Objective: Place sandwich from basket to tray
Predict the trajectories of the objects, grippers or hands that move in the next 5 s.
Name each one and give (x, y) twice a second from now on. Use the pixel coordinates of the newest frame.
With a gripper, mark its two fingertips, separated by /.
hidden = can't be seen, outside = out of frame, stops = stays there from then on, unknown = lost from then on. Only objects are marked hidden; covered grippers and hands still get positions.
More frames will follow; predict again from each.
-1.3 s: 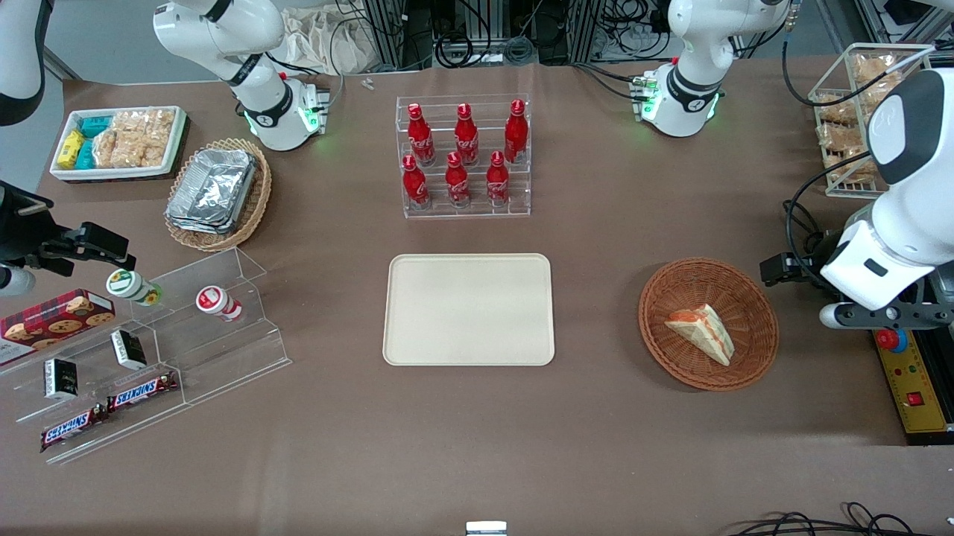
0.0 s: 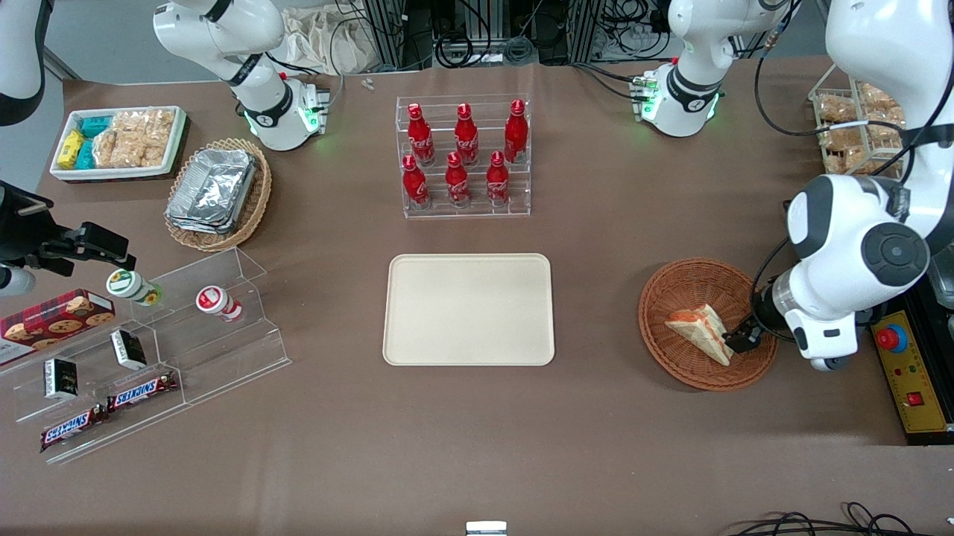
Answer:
triangular sandwich: (702, 332) (702, 332) (702, 332) (702, 332) (705, 329) (719, 324) (694, 313) hidden hidden hidden hidden
gripper: (736, 345)/(759, 308) (716, 345)/(735, 309) (707, 341)/(725, 307) (702, 336)/(719, 304) (704, 331)/(712, 314) (719, 323)/(724, 313) (710, 311)/(717, 305) (588, 277)/(598, 274) (532, 286)/(542, 285) (531, 293)/(539, 292) (525, 296)/(533, 296)

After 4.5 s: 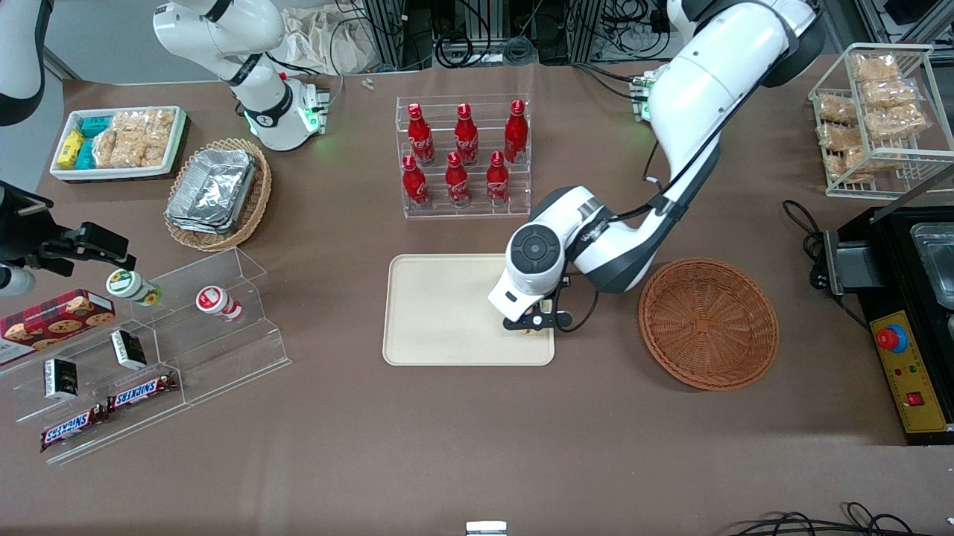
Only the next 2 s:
gripper: (531, 293)/(539, 292) (525, 296)/(533, 296) (517, 300)/(554, 298) (606, 318)/(655, 302) (699, 300)/(748, 280)

